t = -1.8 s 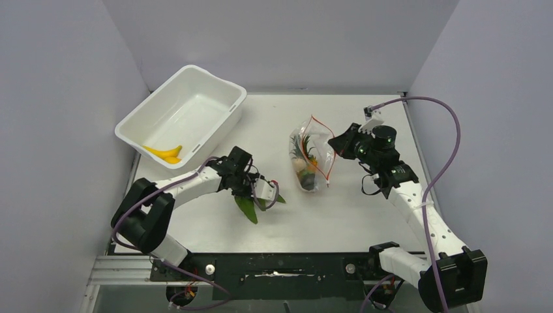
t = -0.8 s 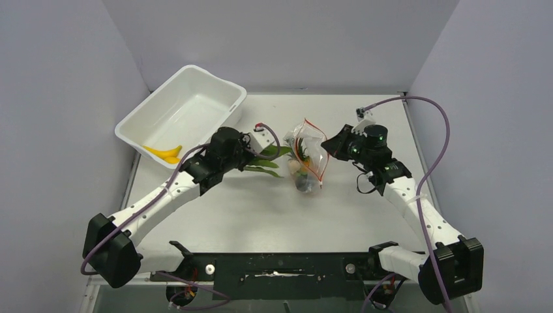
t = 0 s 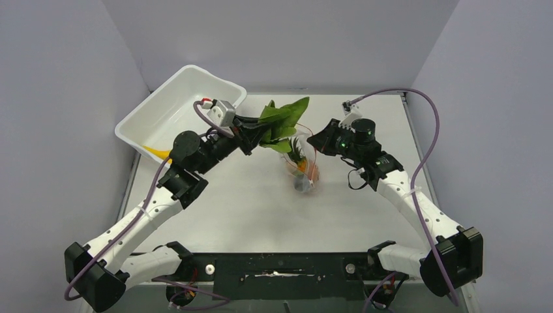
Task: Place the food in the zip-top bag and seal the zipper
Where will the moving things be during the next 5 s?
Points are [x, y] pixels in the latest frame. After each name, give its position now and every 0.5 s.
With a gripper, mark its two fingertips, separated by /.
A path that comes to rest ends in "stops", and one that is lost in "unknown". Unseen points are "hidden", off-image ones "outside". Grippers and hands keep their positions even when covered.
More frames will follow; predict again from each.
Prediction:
green leafy vegetable: [281, 125] [286, 151] [293, 164] [298, 170] [297, 174] [294, 176] [289, 177] [293, 178] stops
clear zip-top bag with orange zipper: [302, 158] [301, 159] [301, 161] [300, 163] [297, 165] [292, 167] [291, 170] [300, 171] [305, 172] stops
toy pineapple: [301, 160] [302, 162] [304, 166] hidden hidden hidden [302, 172] [311, 174] [316, 175] stops
dark green toy vegetable: [303, 183] [305, 185] [306, 186] [307, 188] [305, 189] [299, 191] [297, 190] [306, 191] stops
robot's left gripper: [270, 121]/[271, 122] [287, 138]/[287, 140] [292, 142]/[292, 144] [294, 153]/[294, 154] [293, 155]/[293, 157] [290, 159]/[290, 161] [280, 155]/[283, 168] [265, 140]/[277, 149] [265, 159]/[277, 162] [270, 164]/[278, 165] [278, 163]/[278, 163]
robot's right gripper: [309, 140]/[309, 140] [306, 141]/[306, 141] [305, 142]/[305, 142] [303, 144]/[303, 144] [300, 146]/[300, 146] [298, 149]/[298, 149] [298, 151]/[298, 151] [300, 148]/[300, 148] [301, 148]/[301, 148] [301, 148]/[301, 148] [304, 147]/[307, 147]

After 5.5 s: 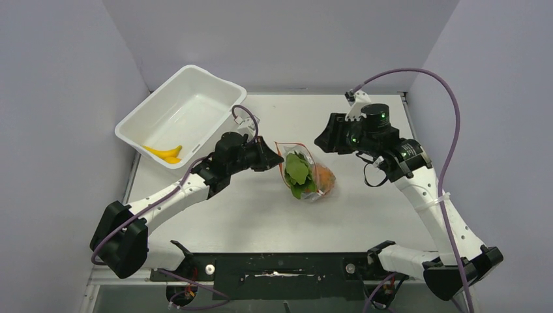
green leafy vegetable: [299, 175] [304, 174] [307, 175] [307, 171] [307, 169] [306, 166] stops
clear zip-top bag with orange zipper: [306, 172] [307, 169] [306, 169] [305, 166] [305, 165] [305, 164] [304, 163] stops
dark green toy vegetable: [311, 192] hidden hidden hidden hidden hidden hidden hidden hidden [307, 177] [304, 180]
robot's right gripper: [316, 141]/[325, 141] [289, 162]/[299, 159] [290, 174]/[297, 171] [301, 181]/[304, 180] [300, 179]/[305, 177] [297, 163]/[302, 162] [309, 176]/[311, 175] [306, 175]/[309, 174] [304, 156]/[311, 154] [317, 152]/[325, 150] [320, 151]/[329, 149]

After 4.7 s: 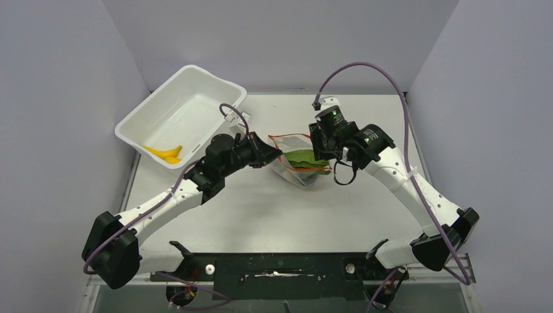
green leafy vegetable: [306, 160] [304, 163] [302, 164] [299, 166] [296, 169] [294, 169] [295, 165] [296, 162] stops
yellow banana: [163, 151] [163, 151] [163, 151] [163, 151] [163, 151] [164, 152] [166, 153] [169, 154] [175, 155] [178, 156] [181, 156]
small yellow-orange fruit: [172, 160] [172, 160] [172, 160] [172, 160] [172, 160] [173, 160] [175, 162] [180, 162] [192, 161] [199, 160] [201, 160]
robot's left gripper: [281, 151]/[281, 151] [281, 151]/[281, 151] [281, 151]/[281, 151] [260, 137]/[271, 137] [205, 118]/[218, 115] [197, 126]/[206, 123] [206, 126]/[217, 124] [215, 127]/[220, 126] [219, 120]/[224, 118] [221, 116]/[226, 113] [218, 116]/[230, 109]
robot's right gripper: [318, 151]/[326, 149] [317, 156]/[326, 153] [318, 158]/[318, 158] [314, 156]/[314, 156] [309, 157]/[309, 157] [308, 153]/[308, 153] [307, 145]/[307, 145] stops

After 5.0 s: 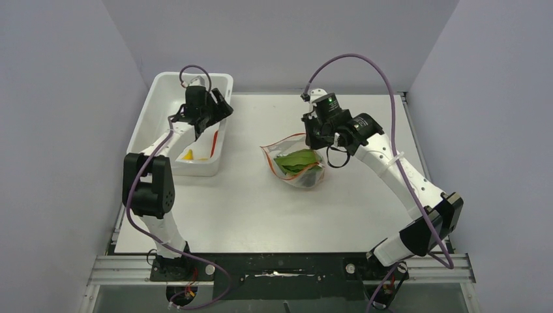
robot's left gripper: [218, 116]/[230, 109] [193, 101]/[204, 93] [203, 103]/[215, 97] [207, 98]/[219, 93] [214, 106]/[225, 103] [213, 104]/[220, 102] [214, 105]/[219, 104] [212, 112]/[218, 110] [207, 103]/[220, 100] [211, 100]/[224, 100] [215, 97]/[221, 98]

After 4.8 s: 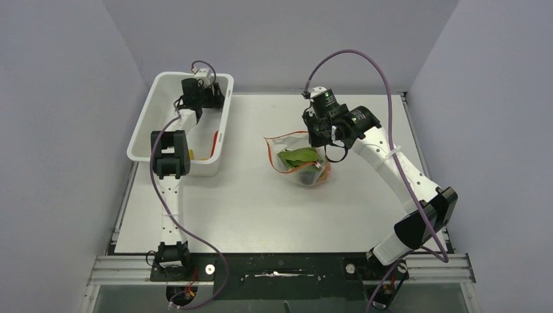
dark purple round fruit: [219, 104] [218, 105] [212, 98] [214, 99] [227, 120] [247, 132] [274, 148] [273, 164] stops
robot's left gripper: [213, 98]/[223, 98] [214, 101]/[219, 101] [207, 93]/[213, 92] [210, 92]/[215, 90] [219, 114]/[223, 113] [249, 125]/[253, 126] [273, 139]/[278, 142] [266, 143]/[278, 149] [219, 127]/[236, 126] [179, 143]/[192, 128] [167, 158]/[175, 139]
robot's right gripper: [312, 141]/[312, 141] [313, 141]/[313, 141] [314, 147]/[314, 147] [306, 146]/[306, 146] [302, 144]/[302, 144] [297, 144]/[297, 144] stops

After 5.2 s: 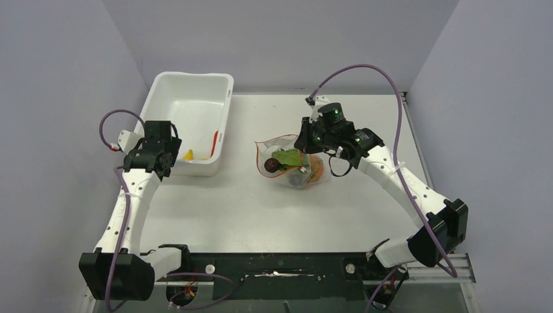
green leafy vegetable: [289, 159] [289, 159] [289, 159] [290, 159] [292, 161] [297, 164] [303, 167] [309, 170] [311, 171] stops
clear zip-top bag with orange zipper: [292, 162] [292, 162] [292, 162] [293, 162] [295, 163] [299, 166] [306, 170] [312, 172] [314, 173] stops
toy pineapple: [312, 168] [312, 168] [312, 168] [313, 168] [316, 169] [319, 173] [325, 175] [331, 178] [335, 179] stops
dark green toy vegetable: [298, 177] [298, 177] [299, 177] [300, 177] [303, 179] [307, 183] [314, 186] [320, 189] [322, 190] stops
white plastic bin: [181, 124] [181, 124] [182, 125] [183, 128] [193, 128] [213, 127] [223, 123] [229, 120] stops
yellow banana: [181, 156] [180, 157] [180, 158] [180, 161] [182, 161] [189, 156] [193, 146] [196, 139] [196, 139] hidden hidden
small yellow-orange fruit: [201, 160] [201, 160] [200, 162] [199, 167] [197, 170] [192, 166] [192, 157] [193, 151] [193, 151] hidden hidden
dark purple round fruit: [272, 164] [272, 165] [273, 165] [274, 166] [277, 170] [282, 173] [288, 176] [294, 178] [296, 179] stops
robot's left gripper: [167, 164]/[173, 147] [172, 169]/[176, 160] [172, 163]/[173, 161] [169, 174]/[175, 166] [173, 170]/[176, 166] [170, 158]/[173, 156] [173, 138]/[175, 137] [168, 123]/[180, 119] [170, 135]/[181, 130] [192, 144]/[203, 135] [221, 162]/[227, 149]
robot's right gripper: [297, 145]/[297, 145] [298, 145]/[298, 145] [298, 145]/[298, 145] [302, 143]/[302, 143] [304, 144]/[304, 144] [311, 149]/[311, 149] [322, 151]/[322, 151] [324, 152]/[324, 152] [324, 153]/[324, 153] [324, 153]/[324, 153] [325, 158]/[326, 158]

